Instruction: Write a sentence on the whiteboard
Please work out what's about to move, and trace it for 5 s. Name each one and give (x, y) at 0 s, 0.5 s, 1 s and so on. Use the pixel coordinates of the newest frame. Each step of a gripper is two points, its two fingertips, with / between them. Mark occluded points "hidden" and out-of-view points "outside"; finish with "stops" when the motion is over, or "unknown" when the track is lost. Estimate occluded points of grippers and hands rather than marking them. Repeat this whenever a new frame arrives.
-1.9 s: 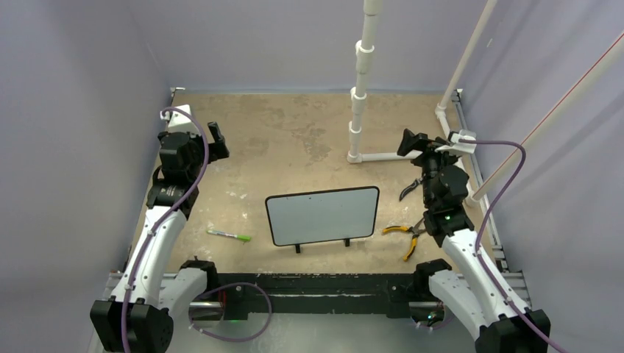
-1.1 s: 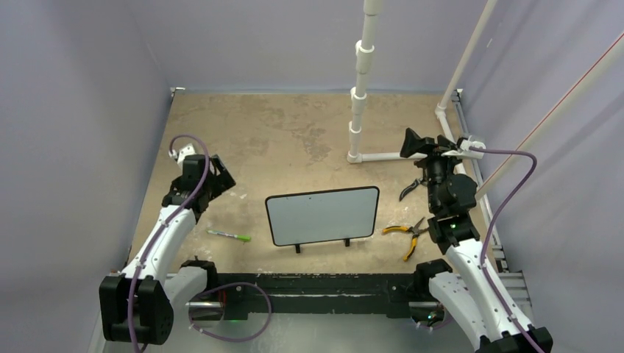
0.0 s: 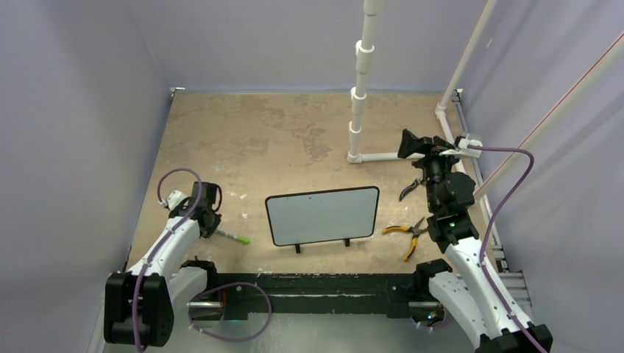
white marker pen: (226, 234) (222, 200) (228, 152) (258, 136) (288, 155) (309, 158) (325, 151) (328, 150) (330, 152) (332, 154) (331, 159)
green marker cap: (243, 240) (232, 208) (234, 168) (258, 158) (283, 176) (299, 176) (309, 169) (311, 167) (314, 170) (315, 172) (315, 177)
robot's left gripper: (209, 229)/(212, 226) (210, 210)/(211, 209) (211, 118)/(213, 117) (270, 116)/(271, 117) (299, 142)/(300, 144) (300, 133)/(306, 155) (305, 148)/(312, 175) (319, 163)/(321, 177) (322, 170)/(322, 179) (322, 174)/(322, 182) (321, 178)/(321, 182)
robot's right gripper: (406, 129)/(435, 135) (403, 129)/(432, 133) (361, 130)/(381, 113) (304, 159)/(311, 139) (290, 162)/(294, 147) (292, 155)/(292, 154) (323, 139)/(323, 138) (321, 143)/(321, 143) (323, 149)/(324, 148) (325, 148)/(325, 147) (320, 157)/(327, 147)

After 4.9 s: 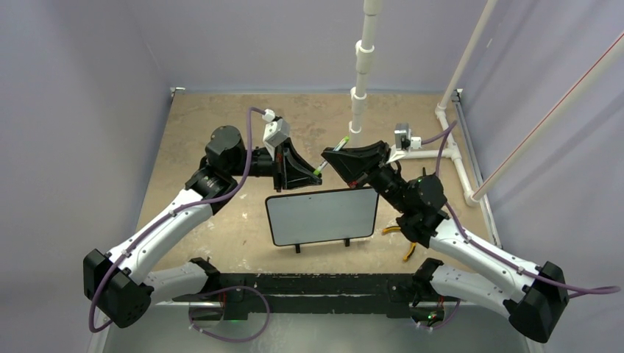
white marker pen: (331, 155) (330, 168) (329, 182) (328, 192) (328, 193) (331, 191) (342, 187) (355, 166) (368, 148) (372, 144) (374, 144)
green marker cap: (316, 174) (313, 186) (310, 198) (308, 206) (308, 205) (307, 206) (305, 203) (272, 160) hidden hidden (235, 218)
robot's left gripper: (322, 176)/(322, 179) (315, 189)/(315, 193) (313, 206)/(312, 209) (312, 210)/(312, 213) (312, 210)/(312, 213) (314, 204)/(314, 208) (309, 211)/(308, 215) (286, 145)/(289, 147) (236, 192)/(239, 191) (230, 217)/(239, 212) (221, 204)/(240, 194)
robot's right gripper: (325, 150)/(325, 149) (321, 148)/(341, 130) (315, 184)/(330, 164) (317, 198)/(321, 188) (318, 194)/(318, 193) (323, 189)/(324, 188) (344, 185)/(344, 183) (352, 155)/(354, 154) (369, 143)/(371, 142) stops

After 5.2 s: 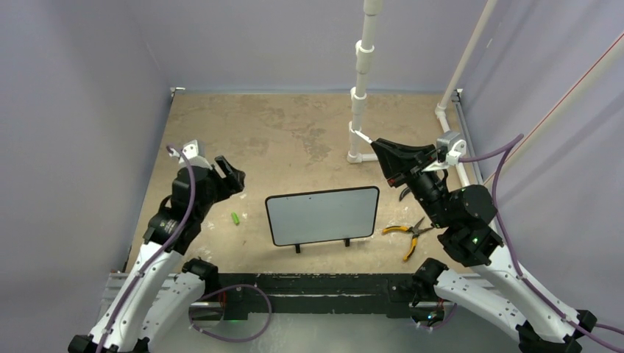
robot's left gripper: (222, 180)/(243, 173) (253, 179)/(269, 185) (262, 192)/(273, 197) (277, 224)/(288, 228) (279, 221)/(292, 226) (274, 215)/(289, 220) (273, 211)/(289, 217) (279, 215)/(294, 220) (284, 237)/(299, 241) (287, 240)/(296, 242) (290, 240)/(297, 242)

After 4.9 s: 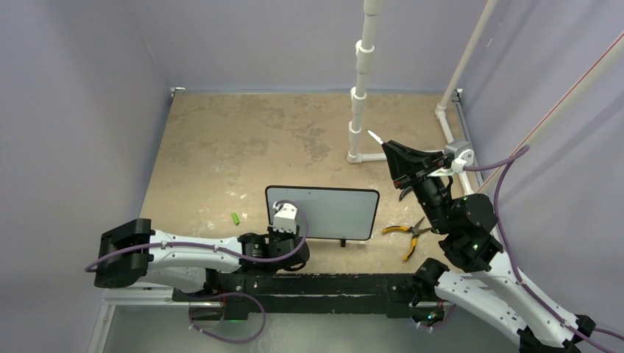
white marker pen: (385, 145) (385, 145) (386, 145) (386, 145) (388, 145) (390, 146) (391, 146) (391, 146) (379, 152) (357, 162) (327, 175)
black-framed whiteboard: (322, 213) (322, 213) (322, 213) (323, 211) (320, 199) (321, 189) stops
robot's left gripper: (290, 240)/(297, 242) (290, 241)/(296, 242) (292, 238)/(297, 239) (293, 235)/(297, 236) (292, 227)/(296, 226) (298, 218)/(301, 217) (297, 218)/(313, 215) (298, 215)/(326, 217) (293, 156)/(323, 168) (250, 145)/(275, 153) (263, 165)/(278, 177)
robot's right gripper: (385, 141)/(387, 140) (385, 141)/(387, 140) (386, 142)/(388, 141) (386, 142)/(388, 141) (390, 142)/(392, 141) (391, 142)/(393, 142) (391, 142)/(393, 142) (391, 142)/(393, 142) (389, 143)/(391, 142) (359, 157)/(361, 156) (324, 173)/(325, 172)

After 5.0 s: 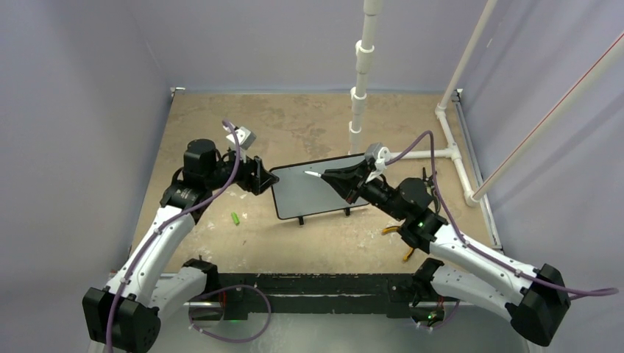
white marker pen: (325, 176) (307, 184) (301, 183) (298, 180) (298, 181) (299, 186) (300, 187) (300, 186) (300, 185) (302, 188) (303, 183)
robot's left gripper: (264, 166)/(278, 177) (269, 171)/(276, 176) stops
robot's right gripper: (323, 174)/(324, 172) (305, 181)/(306, 179) (299, 180)/(300, 178) (296, 177)/(297, 175) (296, 177)/(297, 176) (296, 182)/(298, 181) (296, 184)/(297, 182) (297, 178)/(299, 177) (299, 181)/(300, 180) (300, 184)/(302, 183) (301, 178)/(303, 177)

